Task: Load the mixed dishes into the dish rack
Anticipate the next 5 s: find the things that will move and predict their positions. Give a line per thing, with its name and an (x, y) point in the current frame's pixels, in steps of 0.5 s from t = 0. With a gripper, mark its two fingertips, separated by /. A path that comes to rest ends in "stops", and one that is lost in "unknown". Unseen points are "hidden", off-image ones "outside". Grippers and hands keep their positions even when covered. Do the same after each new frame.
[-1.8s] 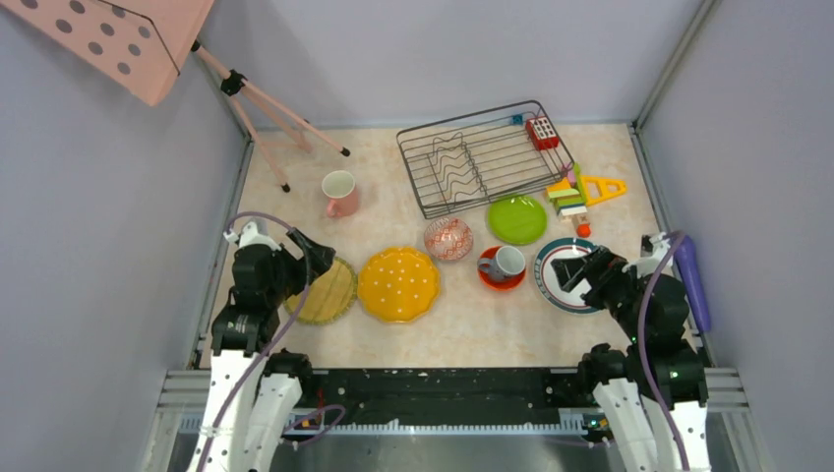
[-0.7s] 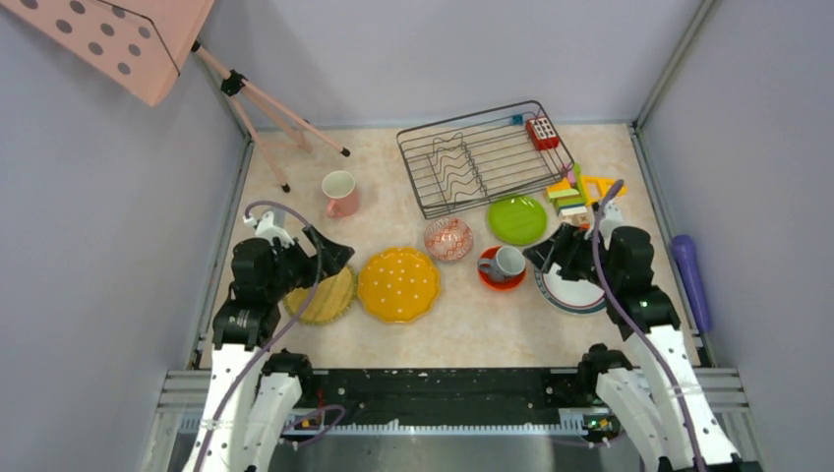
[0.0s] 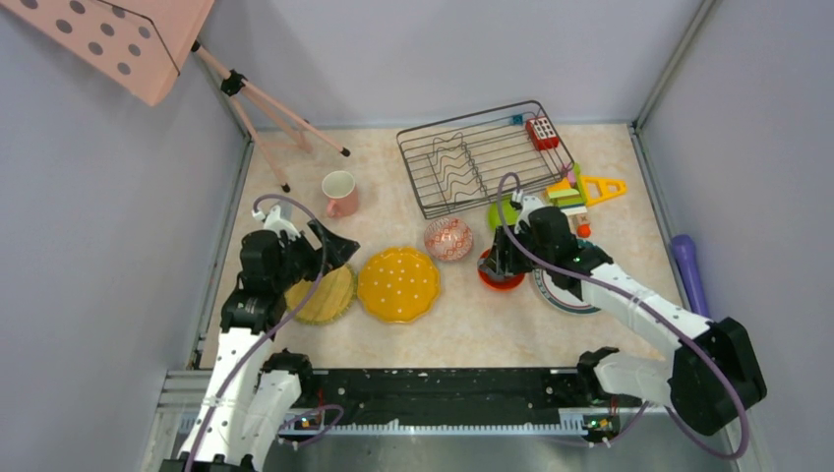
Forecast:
grey mug: (502, 263) (498, 258) (499, 238) (488, 233) (480, 236) (475, 238) (472, 235) (466, 236) (463, 233) (435, 222) (379, 213)
robot's left gripper: (334, 256)/(357, 244) (345, 260)/(367, 248) (384, 265)/(403, 253) (410, 256)/(421, 242) (430, 256)/(437, 238) (437, 253)/(441, 230) (454, 258)/(456, 235) (462, 253)/(463, 241) (469, 250)/(469, 243) (440, 241)/(442, 237) (381, 228)/(384, 225)
robot's right gripper: (485, 261)/(503, 258) (494, 255)/(494, 255) (498, 234)/(499, 234) (487, 238)/(487, 237) (480, 242)/(480, 241) (482, 248)/(482, 248) (478, 246)/(478, 245) (473, 245)/(473, 244) (472, 246)/(472, 245) (472, 249)/(483, 227) (469, 198)/(496, 187)

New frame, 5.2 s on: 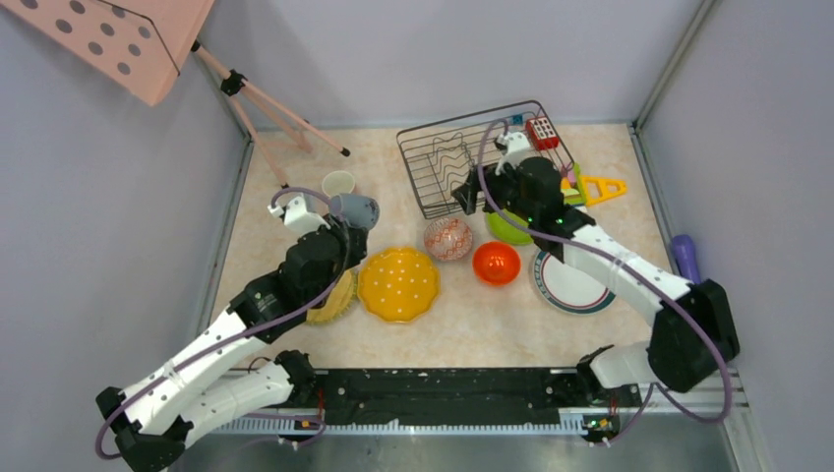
grey mug: (353, 211) (335, 218) (321, 224) (318, 225) (322, 223) (363, 217) (402, 210) (419, 206) (423, 202) (429, 197) (439, 184)
black wire dish rack: (483, 158) (483, 158) (480, 163) (461, 176) stops
robot's left gripper: (359, 232)/(364, 229) (337, 239)/(342, 237) (325, 244)/(330, 242) (321, 245)/(326, 242) (325, 243)/(331, 241) (362, 234)/(368, 234) (392, 225)/(397, 227) (404, 217)/(408, 221) (409, 210)/(413, 214) (412, 211)/(416, 215) (398, 203)/(426, 224)
robot's right gripper: (453, 192)/(481, 183) (408, 197)/(430, 185) (404, 215)/(415, 208) (379, 237)/(392, 227) (379, 212)/(402, 195) (428, 207)/(454, 194) (434, 183)/(463, 192) (416, 185)/(440, 212) (410, 186)/(431, 216) (415, 197)/(428, 217) (430, 183)/(446, 198)

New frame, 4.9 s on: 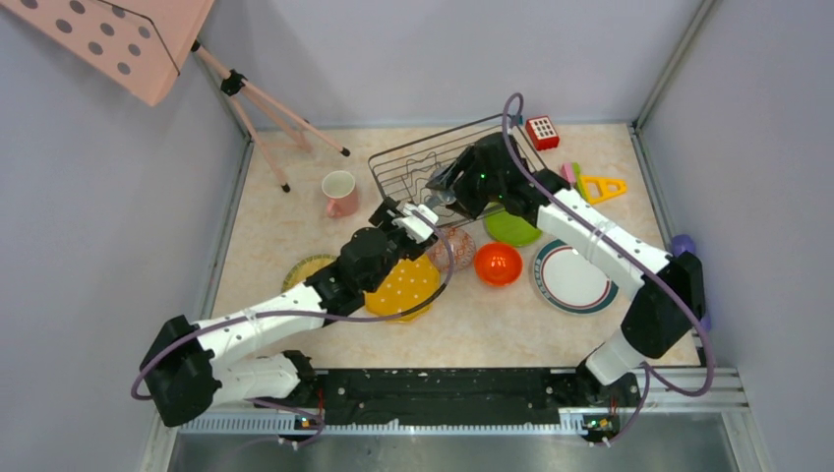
grey mug: (442, 188) (419, 157) (413, 158) (408, 196) (410, 203) (413, 208) (413, 211) (416, 212) (418, 212) (416, 206) (418, 204)
robot's left gripper: (400, 203)/(425, 224) (365, 205)/(402, 209) (343, 222)/(374, 212) (348, 234)/(377, 222) (350, 233)/(378, 220) (370, 212)/(384, 194) (394, 212)/(398, 201) (406, 211)/(406, 211) (407, 206)/(407, 206) (402, 200)/(402, 200) (404, 199)/(404, 198)
robot's right gripper: (430, 187)/(446, 203) (415, 176)/(432, 171) (421, 178)/(428, 157) (426, 208)/(419, 186) (431, 214)/(422, 193) (436, 223)/(427, 201) (430, 219)/(419, 196) (426, 226)/(415, 203) (433, 223)/(428, 195) (444, 211)/(443, 163) (442, 214)/(436, 171)

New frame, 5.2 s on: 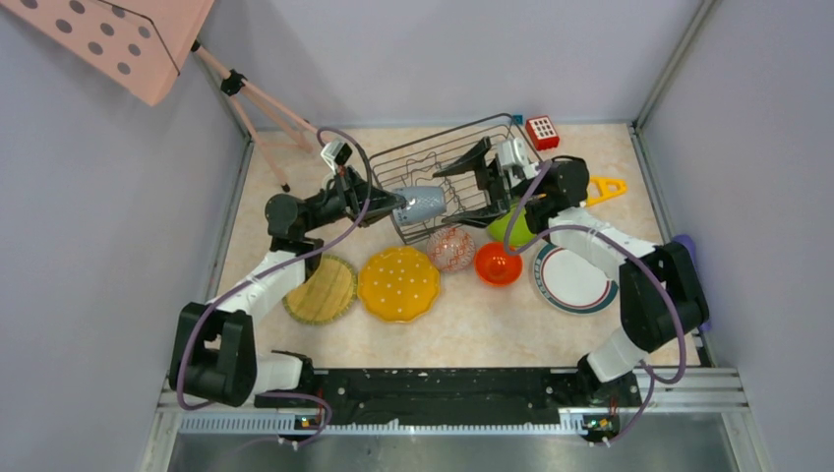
grey mug: (420, 203) (422, 203) (422, 201) (422, 173) (419, 193) (416, 211) (416, 217) stops
robot's left gripper: (405, 198)/(405, 198) (408, 199)/(408, 199) (410, 197)/(409, 196) (398, 210)/(405, 194) (354, 227)/(374, 212) (347, 242)/(371, 231) (347, 242)/(372, 233) (347, 245)/(372, 235) (350, 253)/(374, 243) (363, 253)/(381, 239) (375, 216)/(386, 200)
robot's right gripper: (441, 219)/(432, 178) (434, 225)/(425, 187) (429, 210)/(423, 187) (423, 171)/(421, 148) (422, 206)/(419, 187) (421, 225)/(415, 207) (421, 230)/(413, 209) (415, 228)/(406, 199) (413, 215)/(425, 180) (457, 234)/(490, 230) (440, 257)/(470, 274)

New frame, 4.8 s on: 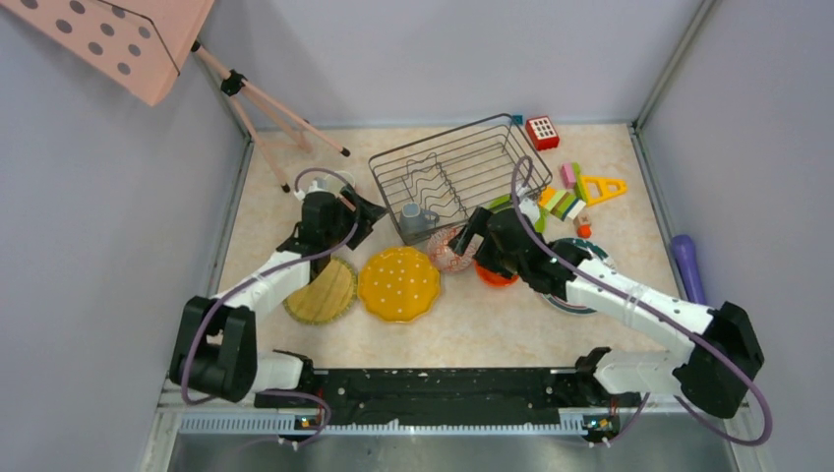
grey mug: (416, 219) (416, 219) (414, 220) (404, 224) stops
red and blue patterned bowl: (451, 249) (451, 249) (450, 249) (448, 250) (450, 247) (455, 238) (451, 229) (444, 219) (435, 214) (433, 203) (434, 191)
black wire dish rack: (459, 177) (459, 177) (457, 178) (446, 181) stops
robot's left gripper: (372, 228)/(386, 210) (379, 210)/(386, 199) (384, 199)/(384, 199) (369, 206)/(369, 206) (351, 217)/(371, 200) (399, 221)/(420, 216) (414, 216)/(431, 218) (419, 211)/(425, 212) (416, 210)/(416, 210) (419, 200)/(419, 200) (429, 190)/(429, 190)
robot's right gripper: (451, 243)/(483, 259) (440, 257)/(463, 277) (449, 259)/(459, 270) (458, 267)/(458, 267) (472, 255)/(472, 256) (481, 235)/(482, 235) (472, 226)/(472, 226) (466, 213)/(466, 213) (446, 208)/(480, 205) (446, 207)/(473, 197) (444, 196)/(462, 194)

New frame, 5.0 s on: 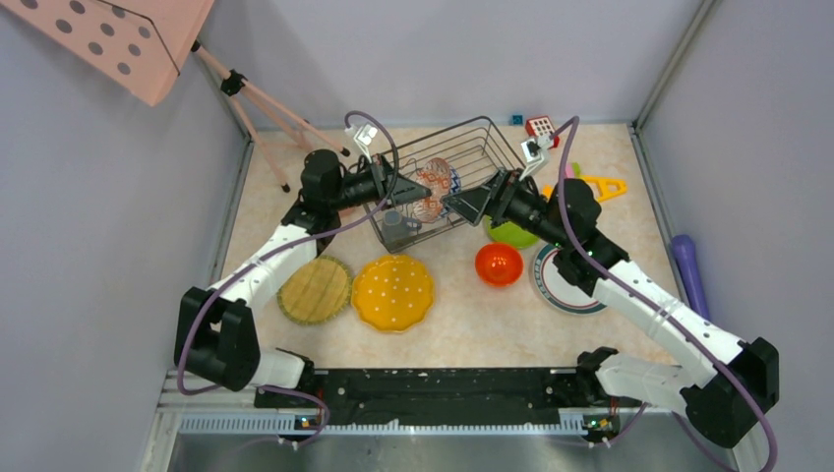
red and blue patterned bowl: (434, 190) (431, 190) (431, 192) (445, 181) (459, 164) (471, 155) stops
robot's left gripper: (429, 190)/(429, 190) (428, 192)/(428, 192) (427, 193)/(427, 193) (412, 189)/(428, 181) (367, 189)/(393, 179) (357, 193)/(382, 183) (357, 200)/(383, 189) (358, 201)/(384, 190) (358, 205)/(385, 194) (357, 208)/(384, 196) (358, 212)/(386, 199)
robot's right gripper: (444, 196)/(461, 194) (442, 196)/(456, 196) (441, 198)/(453, 199) (443, 187)/(462, 186) (451, 161)/(474, 149) (468, 170)/(484, 154) (466, 167)/(477, 151) (462, 164)/(473, 148) (453, 164)/(473, 140) (443, 162)/(466, 138) (432, 159)/(460, 139)

